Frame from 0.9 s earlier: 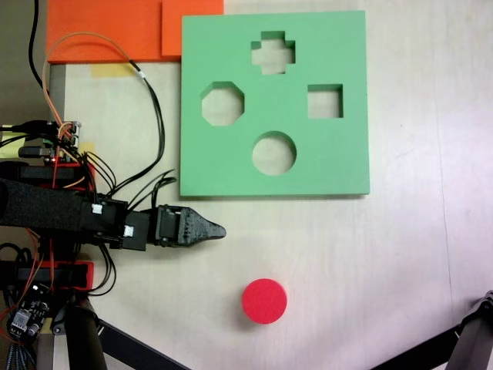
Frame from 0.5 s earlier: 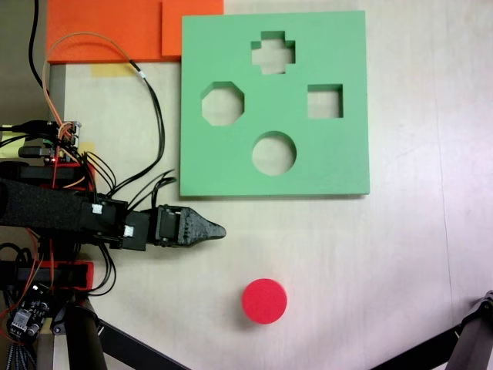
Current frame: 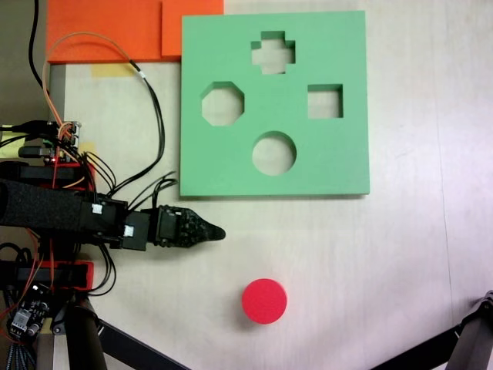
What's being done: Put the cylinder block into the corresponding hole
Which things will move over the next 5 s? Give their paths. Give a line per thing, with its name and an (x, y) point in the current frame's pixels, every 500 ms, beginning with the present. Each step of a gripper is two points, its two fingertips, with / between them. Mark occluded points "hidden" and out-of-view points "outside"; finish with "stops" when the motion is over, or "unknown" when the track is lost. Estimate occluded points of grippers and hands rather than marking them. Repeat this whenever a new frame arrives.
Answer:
red cylinder block: (264, 301) (264, 301) (264, 301) (264, 301) (269, 301) (260, 269) (258, 211) (273, 160) (277, 145) (278, 145) (273, 149)
black robot gripper: (224, 233)/(224, 235) (231, 206)/(226, 249) (253, 228)/(231, 288) (276, 271)/(243, 325) (290, 281)/(262, 331) (283, 250)/(263, 302) (274, 187)/(269, 243) (279, 135)/(290, 189) (280, 119)/(296, 171) (284, 119)/(300, 170) (252, 121)/(268, 178)

